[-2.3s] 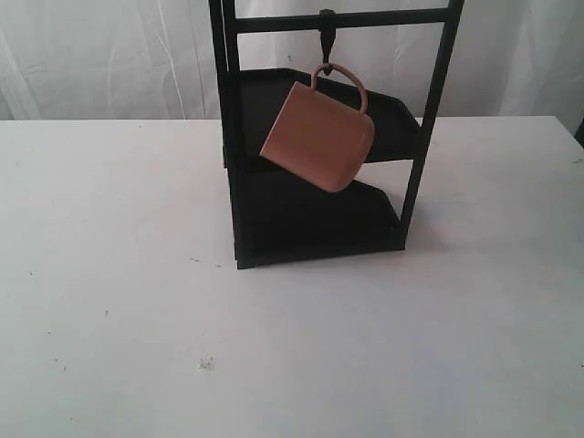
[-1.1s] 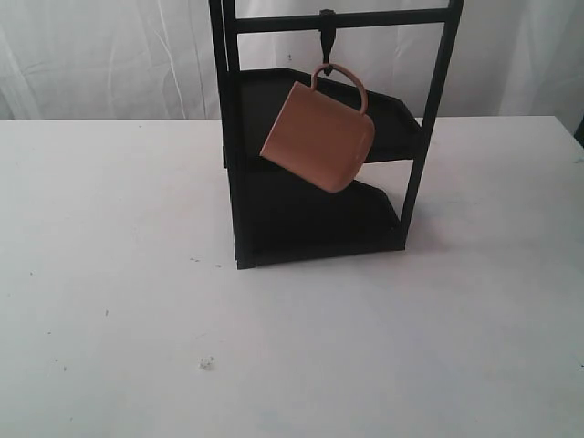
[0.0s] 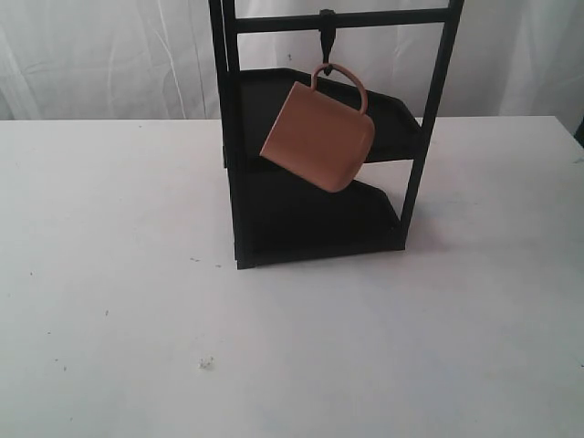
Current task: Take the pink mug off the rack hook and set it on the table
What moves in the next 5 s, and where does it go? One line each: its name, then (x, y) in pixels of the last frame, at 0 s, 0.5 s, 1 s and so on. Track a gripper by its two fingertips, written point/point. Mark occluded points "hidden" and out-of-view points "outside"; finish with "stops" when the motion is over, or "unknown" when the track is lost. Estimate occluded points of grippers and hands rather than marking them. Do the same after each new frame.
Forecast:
robot's left gripper: outside outside outside (65, 291)/(67, 294) (208, 160)/(209, 163) (220, 150)/(234, 175) (250, 129)/(289, 166) (267, 140)/(302, 175) (283, 138)/(314, 173) (308, 159)/(332, 191) (314, 135)/(343, 167)

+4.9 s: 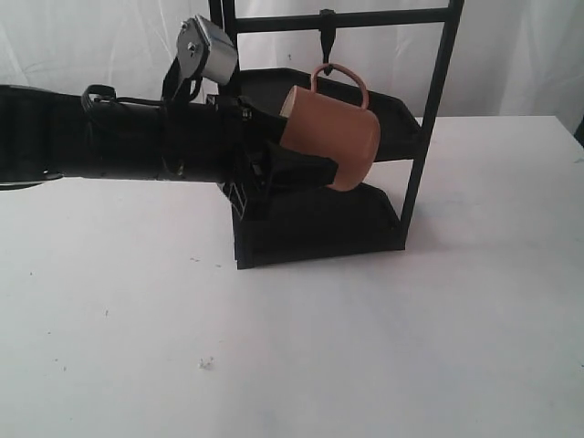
pink mug: (327, 134) (330, 134) (329, 133) (325, 131) (327, 130) (326, 129) (323, 126) (331, 108) (335, 109) (338, 118) (341, 142)
robot's left gripper: (312, 140)/(341, 172) (324, 150)/(351, 180) (332, 143)/(358, 172) (332, 142)/(358, 172) (335, 143)/(355, 165) (342, 149)/(348, 155) (343, 149)/(349, 156) (351, 129)/(357, 136) (352, 128)/(358, 135) (356, 145)/(362, 151) (360, 165)/(365, 171)

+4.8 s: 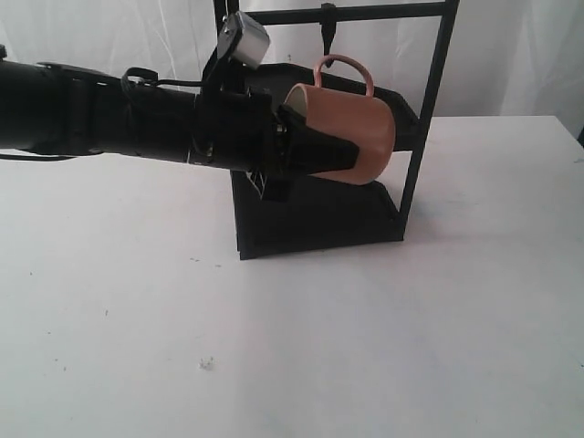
pink mug: (339, 130) (343, 161) (275, 199) (164, 267) (137, 293) (145, 298) (149, 300) (146, 298) stops
robot's left gripper: (357, 153)/(362, 159) (353, 191)/(356, 198) (276, 232)/(278, 242) (165, 301)/(166, 312) (132, 324)/(132, 336) (143, 326)/(145, 337) (146, 328)/(148, 338) (149, 327)/(151, 337) (148, 311)/(157, 344) (141, 293)/(151, 328) (128, 258)/(139, 296)

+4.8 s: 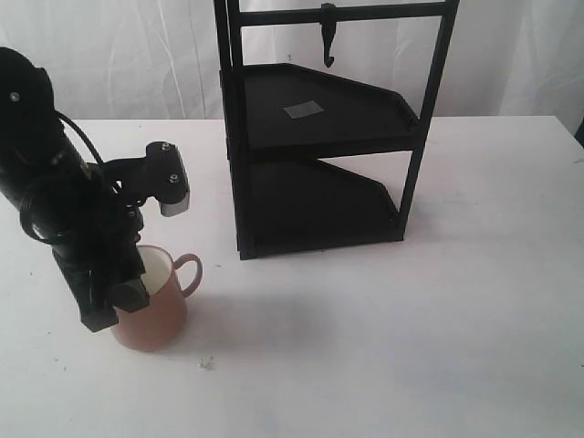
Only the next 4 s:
robot's left gripper: (135, 274)/(145, 310) (119, 243)/(131, 282) (113, 258)/(115, 262) (53, 235)/(55, 239) outside outside stops

